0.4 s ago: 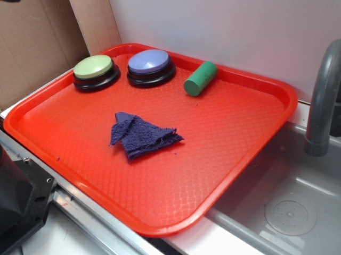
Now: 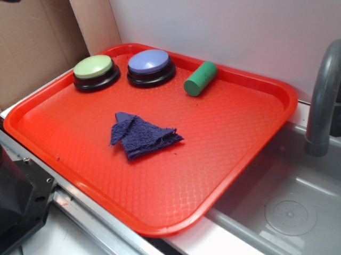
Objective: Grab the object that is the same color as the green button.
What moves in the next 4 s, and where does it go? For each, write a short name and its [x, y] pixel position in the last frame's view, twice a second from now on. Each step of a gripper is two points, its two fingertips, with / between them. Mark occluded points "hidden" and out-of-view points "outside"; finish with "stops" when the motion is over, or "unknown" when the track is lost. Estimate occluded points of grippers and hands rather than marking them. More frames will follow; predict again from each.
green cylinder: [200, 79] [200, 79] [200, 79] [200, 79] [200, 79] [200, 79] [189, 75] [161, 65] [134, 54]
robot's right gripper: outside/[19, 4] [44, 9]/[71, 15] [99, 27]/[132, 31] [141, 54]/[176, 57] [170, 75]/[206, 78] [183, 87]/[218, 89] [189, 88]/[215, 91] [179, 70]/[205, 75] [144, 59]/[172, 61]

